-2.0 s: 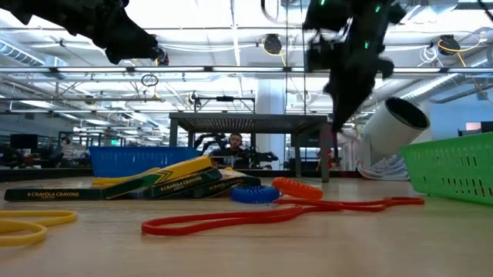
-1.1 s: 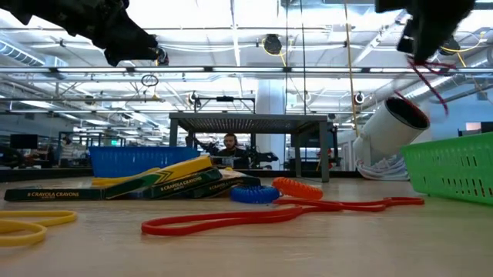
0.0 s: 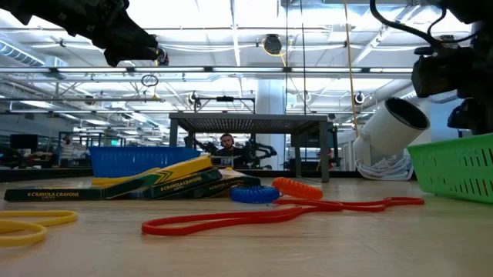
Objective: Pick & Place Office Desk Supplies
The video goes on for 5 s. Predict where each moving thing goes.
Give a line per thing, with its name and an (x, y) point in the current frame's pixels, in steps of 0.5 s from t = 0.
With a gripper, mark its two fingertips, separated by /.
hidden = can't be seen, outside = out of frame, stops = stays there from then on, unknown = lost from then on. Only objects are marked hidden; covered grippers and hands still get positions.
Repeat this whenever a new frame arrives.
robot's left gripper: (159, 57)/(159, 45) (159, 56)/(159, 45) (160, 55)/(158, 44) (160, 55)/(159, 42) (160, 56)/(159, 44) (164, 43)/(163, 33) stops
robot's right gripper: outside (437, 59)/(426, 80) outside outside (328, 32)/(320, 42) (360, 72)/(346, 86) (391, 116)/(368, 126) (417, 132)/(379, 139) (398, 175)/(363, 173) (406, 209)/(370, 203) (395, 214)/(374, 209)

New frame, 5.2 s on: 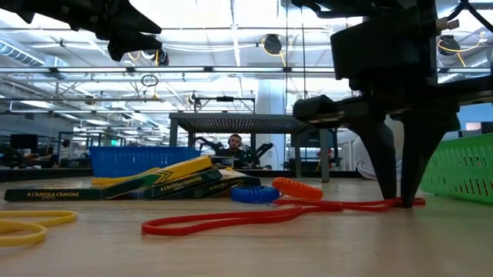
red rubber band: (357, 204) (352, 143) (348, 82) hidden hidden hidden hidden hidden hidden hidden hidden
robot's left gripper: (163, 45)/(162, 31) (163, 45)/(163, 31) (163, 45)/(163, 30) (163, 45)/(163, 30) (163, 45)/(162, 30) (163, 44)/(162, 29) (163, 44)/(162, 29) (163, 44)/(162, 29) (163, 43)/(161, 27) (162, 38)/(157, 20) (163, 37)/(157, 21)
robot's right gripper: (393, 213)/(387, 213) (358, 183)/(358, 183) (329, 27)/(329, 27) outside (427, 22)/(427, 22) outside outside (487, 78)/(465, 92) outside outside outside/(266, 1)

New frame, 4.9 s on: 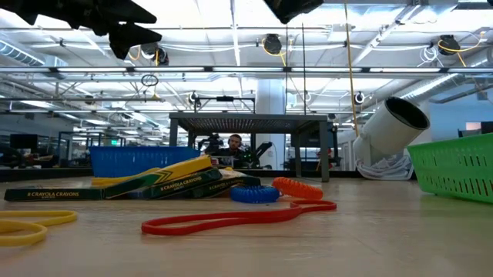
red rubber band: (235, 219) (235, 219) (235, 219) (235, 219) (235, 219) (235, 219) (235, 219) (236, 219) (237, 219) (234, 206) (223, 174)
robot's right gripper: outside outside/(244, 5) (298, 34)/(274, 43) (302, 136)/(280, 137) (286, 167)/(261, 165) (292, 167)/(255, 164) (305, 205)/(263, 196) (308, 229)/(269, 217) (322, 232)/(294, 227) (298, 228)/(297, 228) (250, 136)/(250, 136)

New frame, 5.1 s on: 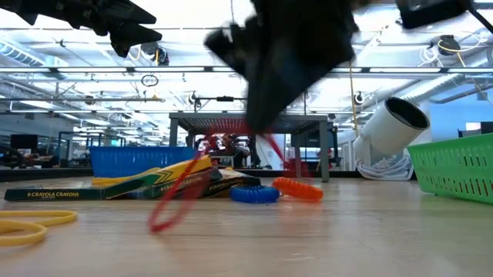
red rubber band: (222, 169) (283, 41) (379, 34) (459, 96) (465, 122) (459, 120) hidden hidden hidden hidden hidden
robot's right gripper: (243, 112)/(243, 112) (294, 7)/(294, 7) (382, 4)/(382, 4) (475, 85)/(475, 85) (487, 90)/(487, 90) (475, 93)/(475, 93) outside/(491, 108) outside/(485, 107) (432, 71)/(422, 70) outside outside/(263, 10)

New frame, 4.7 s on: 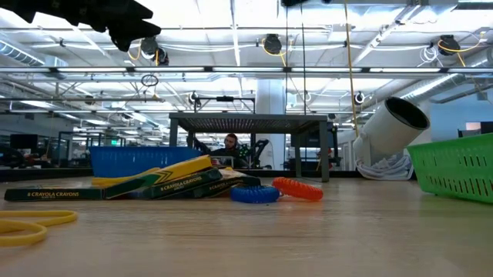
robot's left gripper: (162, 30)/(153, 15) (162, 27)/(154, 12) (164, 31)/(158, 18) (164, 32)/(158, 18) (155, 23)/(148, 9) (152, 23)/(143, 8) (151, 26)/(142, 12) stops
robot's right gripper: outside (249, 4)/(252, 18) (228, 18)/(234, 37) (232, 42)/(239, 60) (229, 70)/(237, 88) (216, 99)/(226, 118) (212, 105)/(221, 123) (218, 122)/(228, 137) (220, 123)/(230, 139) (204, 144)/(216, 162) (203, 146)/(214, 163)

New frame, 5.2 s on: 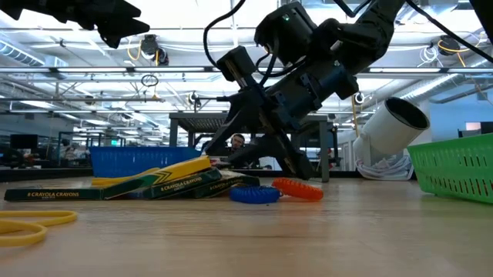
yellow and green crayon box: (159, 177) (154, 175) (146, 161) (183, 132) (193, 98) (196, 77) (161, 87) (105, 89) (129, 131) (138, 140) (139, 145)
yellow rubber band: (127, 178) (121, 177) (112, 171) (126, 176) (126, 184) stops
robot's left gripper: (150, 27)/(141, 13) (150, 27)/(141, 13) (150, 28)/(141, 13) (150, 27)/(141, 13) (150, 27)/(142, 11) (150, 26)/(142, 11) (152, 19)/(143, 2) outside outside stops
robot's right gripper: (200, 142)/(209, 156) (202, 146)/(202, 146) (191, 116)/(191, 117) (206, 78)/(206, 78) (204, 45)/(204, 45) (202, 31)/(202, 31) (152, 35)/(152, 35) (132, 58)/(132, 58) (146, 89)/(146, 89) (152, 100)/(152, 100) (155, 100)/(156, 100)

